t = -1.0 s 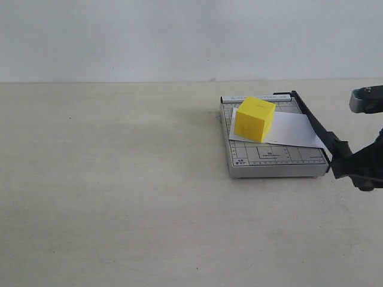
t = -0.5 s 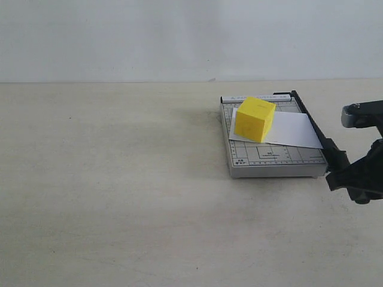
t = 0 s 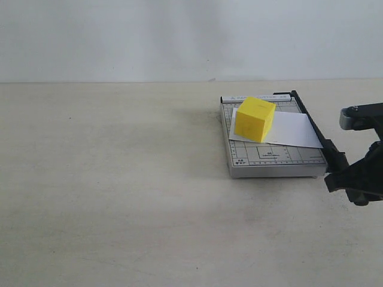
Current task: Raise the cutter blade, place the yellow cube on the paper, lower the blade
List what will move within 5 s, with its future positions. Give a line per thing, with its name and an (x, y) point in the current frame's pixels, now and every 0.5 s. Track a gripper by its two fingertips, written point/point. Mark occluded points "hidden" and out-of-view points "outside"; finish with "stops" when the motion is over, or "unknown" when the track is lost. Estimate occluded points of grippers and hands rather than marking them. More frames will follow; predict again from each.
robot's right gripper: (358, 183)/(372, 182) (349, 180)/(374, 178) (341, 136)/(377, 132) outside outside outside outside outside stops

